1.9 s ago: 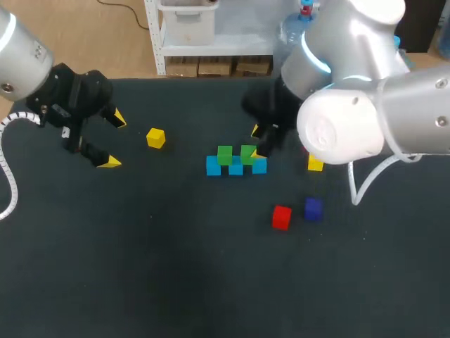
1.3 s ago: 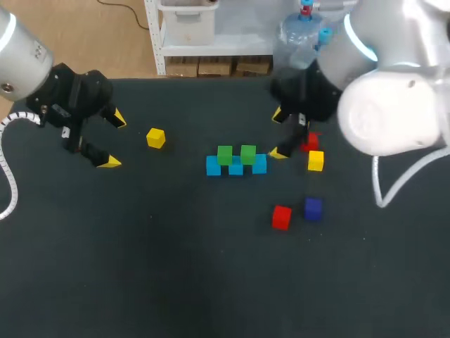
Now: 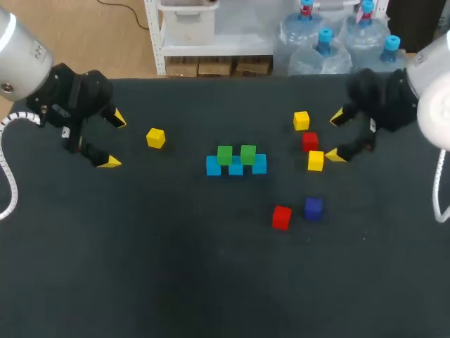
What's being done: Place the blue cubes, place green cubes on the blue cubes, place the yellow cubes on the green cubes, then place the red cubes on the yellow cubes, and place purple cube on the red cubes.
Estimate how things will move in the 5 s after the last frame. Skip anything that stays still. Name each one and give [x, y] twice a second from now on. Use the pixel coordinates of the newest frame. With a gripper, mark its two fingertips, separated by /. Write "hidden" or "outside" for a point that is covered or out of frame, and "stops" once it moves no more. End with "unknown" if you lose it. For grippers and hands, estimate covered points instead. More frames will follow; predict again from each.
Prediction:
yellow cube: [316, 161] [316, 161] [316, 161] [316, 161] [316, 161] [316, 161] [315, 157] [309, 151] [288, 143] [267, 136] [249, 131]
robot's right gripper: [330, 156]/[335, 124] [328, 169]/[333, 136] [324, 174]/[329, 142] [319, 173]/[323, 149] [318, 173]/[321, 151] [318, 167]/[321, 146] [317, 162]/[318, 152] [315, 152]/[316, 142] [299, 136]/[300, 124] [266, 129]/[267, 118] [249, 137]/[250, 126]

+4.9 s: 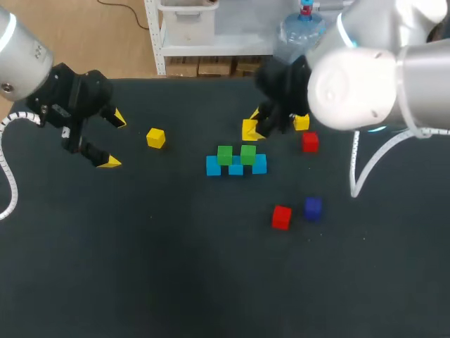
yellow cube: [250, 130] [244, 135] [238, 141] [236, 142] stops
robot's right gripper: [251, 135]/[253, 124] [241, 143]/[242, 132] [239, 146]/[241, 135] stops

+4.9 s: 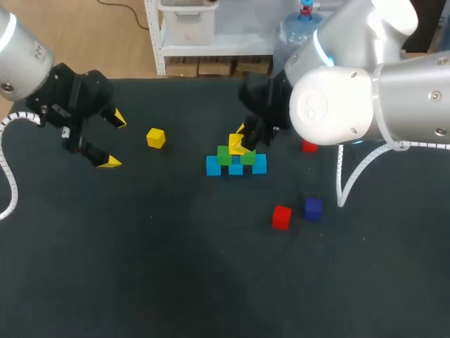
robot's right gripper: [239, 149]/[240, 138] [238, 149]/[240, 137] [238, 149]/[240, 136] [239, 148]/[242, 130] [256, 139]/[259, 113] [290, 133]/[291, 103] [317, 123]/[314, 95] [320, 118]/[316, 92] [315, 122]/[311, 99] [311, 124]/[308, 104] [307, 126]/[304, 110]

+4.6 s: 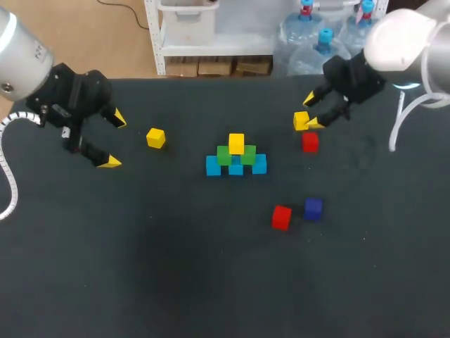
yellow cube: [301, 121] [301, 121] [300, 120] [295, 119] [290, 119] [285, 119] [274, 136] [268, 139] [265, 140] stops
robot's right gripper: [310, 124]/[307, 106] [306, 126]/[304, 112] [304, 123]/[303, 113] [304, 118]/[302, 108] [302, 106]/[301, 96] [289, 122]/[289, 112] [276, 141]/[278, 129] [270, 144]/[273, 131] [266, 145]/[269, 133] stops

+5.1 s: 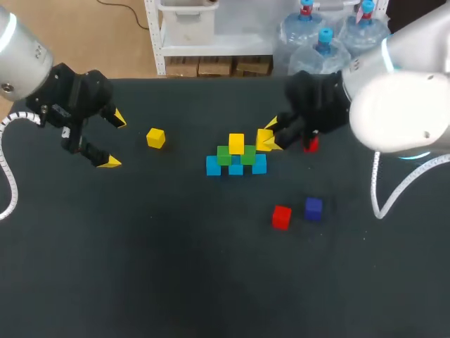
yellow cube: [264, 140] [268, 139] [266, 139] [262, 140] [258, 141] [256, 142] [255, 143] stops
robot's right gripper: [267, 144]/[269, 132] [272, 143]/[272, 132] [269, 142]/[269, 130] [265, 144]/[266, 132] [261, 145]/[261, 133] [259, 146]/[259, 134] [258, 146]/[258, 135] stops

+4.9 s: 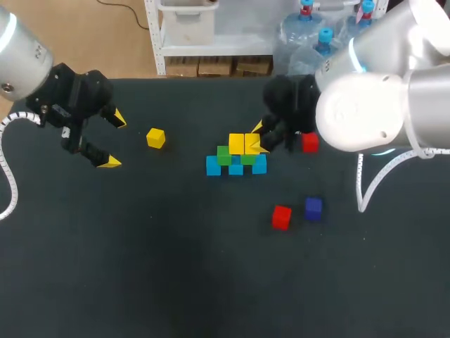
robot's right gripper: [255, 147]/[256, 136] [255, 148]/[256, 136] [254, 147]/[255, 136] [255, 149]/[256, 134] [260, 144]/[263, 120] [286, 141]/[289, 120] [304, 131]/[304, 129] [315, 148]/[315, 123] [351, 153]/[338, 120] [365, 150]/[353, 117] [366, 150]/[353, 117]

